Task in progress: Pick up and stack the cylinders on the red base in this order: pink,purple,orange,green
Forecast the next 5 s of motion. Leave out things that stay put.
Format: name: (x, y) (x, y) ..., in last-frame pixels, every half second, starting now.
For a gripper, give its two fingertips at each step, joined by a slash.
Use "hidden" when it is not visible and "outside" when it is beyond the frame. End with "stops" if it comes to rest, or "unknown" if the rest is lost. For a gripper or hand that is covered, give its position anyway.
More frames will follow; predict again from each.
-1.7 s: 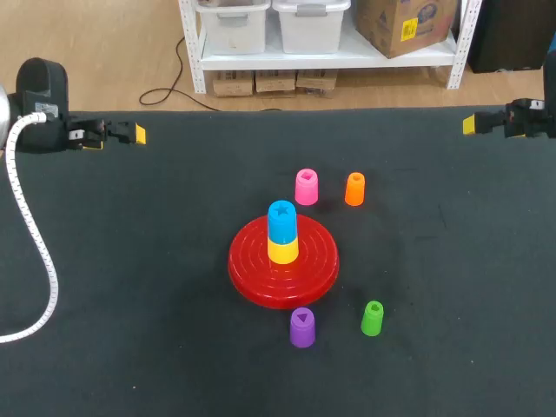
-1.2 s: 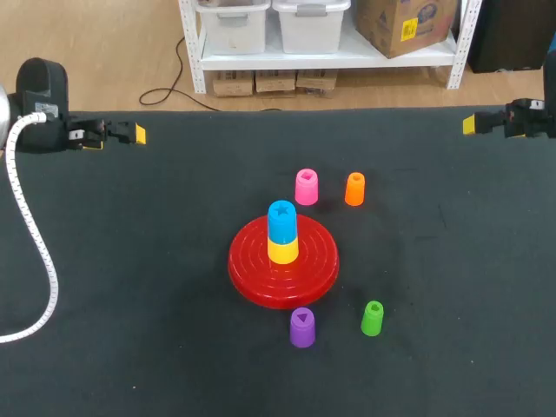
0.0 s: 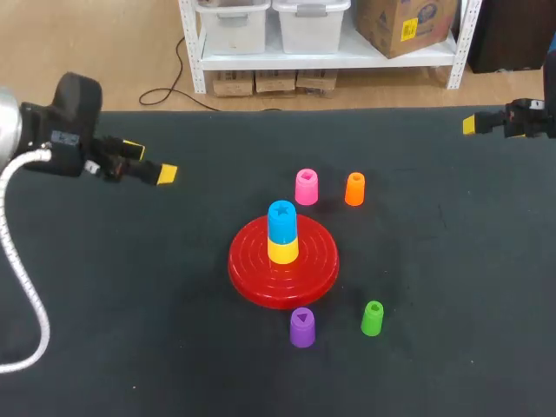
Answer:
robot's left gripper: (142, 154)/(172, 173) (155, 157)/(160, 192) (160, 161)/(158, 198) (155, 161)/(155, 196) (151, 162)/(155, 195) stops
robot's right gripper: (467, 128)/(506, 131) (467, 128)/(506, 131) (467, 128)/(506, 131) (467, 128)/(506, 131) (467, 128)/(506, 131) (467, 128)/(506, 131) (467, 128)/(506, 131) (467, 128)/(506, 131) (435, 129)/(475, 123) (344, 147)/(384, 124) (313, 179)/(351, 155)

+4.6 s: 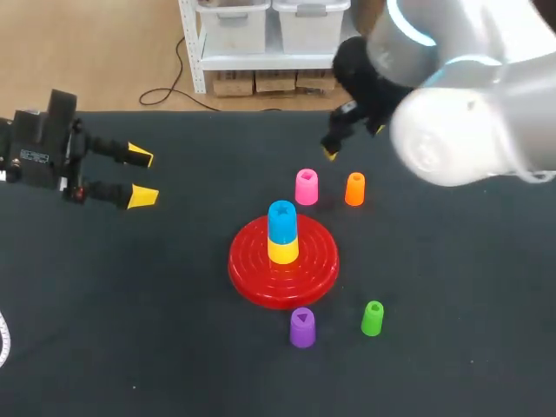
pink cylinder: (307, 187) (307, 187) (307, 187) (307, 187) (307, 187) (304, 180) (297, 163) (289, 148) (293, 165) (291, 189) (288, 196)
robot's right gripper: (332, 154)/(372, 131) (309, 181)/(347, 157) (295, 183)/(332, 160) (302, 182)/(321, 171) (301, 183)/(319, 172) (302, 180)/(315, 171) (293, 153)/(305, 143) (287, 140)/(300, 128) (290, 150)/(303, 138) (288, 182)/(301, 168) (283, 196)/(297, 182)

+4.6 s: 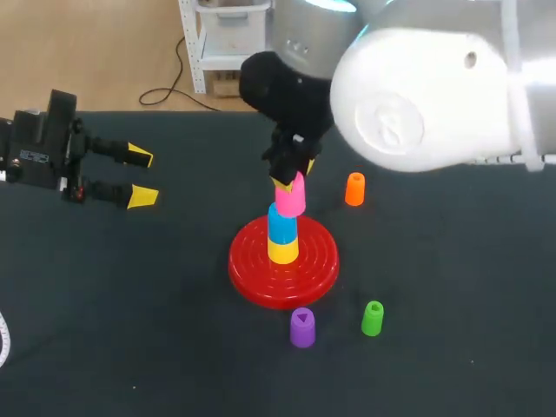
pink cylinder: (290, 194) (287, 197) (284, 199) stops
robot's right gripper: (287, 187)/(300, 173) (281, 196)/(295, 182) (280, 194)/(294, 181) (275, 195)/(289, 182) (279, 199)/(293, 185) (270, 193)/(285, 178) (291, 199)/(318, 153) (317, 248)/(337, 202) (321, 289)/(334, 239) (324, 333)/(327, 277) (324, 344)/(324, 286)

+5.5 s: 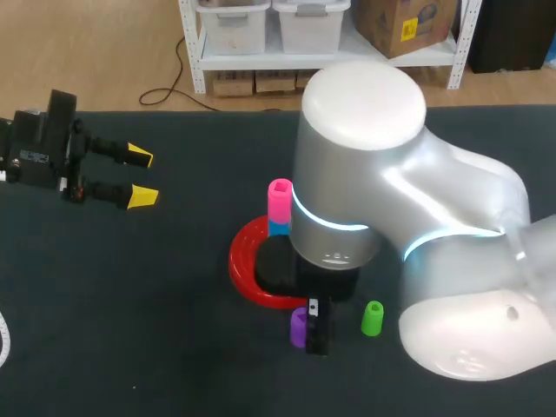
purple cylinder: (302, 328) (302, 328) (301, 321) (298, 309) (285, 230) (270, 174) (271, 169) (277, 171) (282, 175) stops
robot's right gripper: (314, 346)/(315, 290) (307, 330)/(308, 304) (304, 327)/(304, 308) (300, 309)/(301, 290) (288, 231)/(290, 213) (272, 172)/(274, 154) (271, 165)/(273, 148) (282, 168)/(284, 151) (285, 171)/(287, 154) (289, 177)/(291, 160) (285, 175)/(286, 158)

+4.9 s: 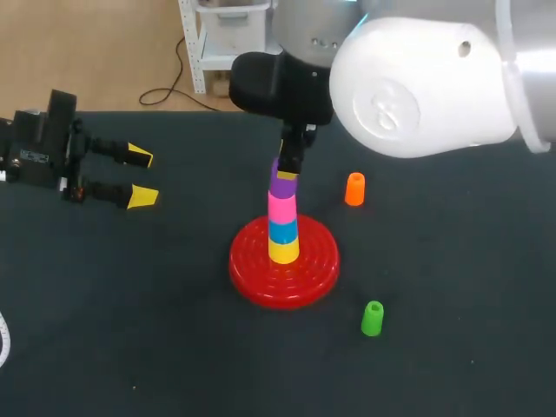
robot's right gripper: (285, 175)/(287, 158) (285, 181)/(286, 164) (284, 181)/(286, 165) (281, 182)/(284, 161) (290, 168)/(301, 120) (335, 159)/(361, 118) (364, 187)/(399, 157) (363, 194)/(400, 167) (355, 194)/(391, 170) (345, 185)/(373, 167) (348, 185)/(363, 176)

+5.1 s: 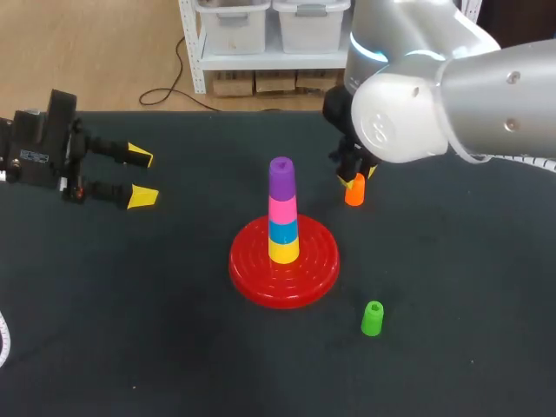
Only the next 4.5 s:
orange cylinder: (354, 189) (352, 179) (336, 135) (308, 115) (304, 113) (298, 115) (289, 117) (283, 129) (280, 142) (280, 149)
robot's right gripper: (349, 186)/(363, 176) (350, 174)/(360, 167) (336, 127)/(345, 119) (309, 102)/(317, 91) (306, 105)/(314, 94) (306, 103)/(312, 91) (290, 97)/(296, 84) (284, 119)/(289, 105) (281, 138)/(286, 123) (278, 142)/(283, 128)

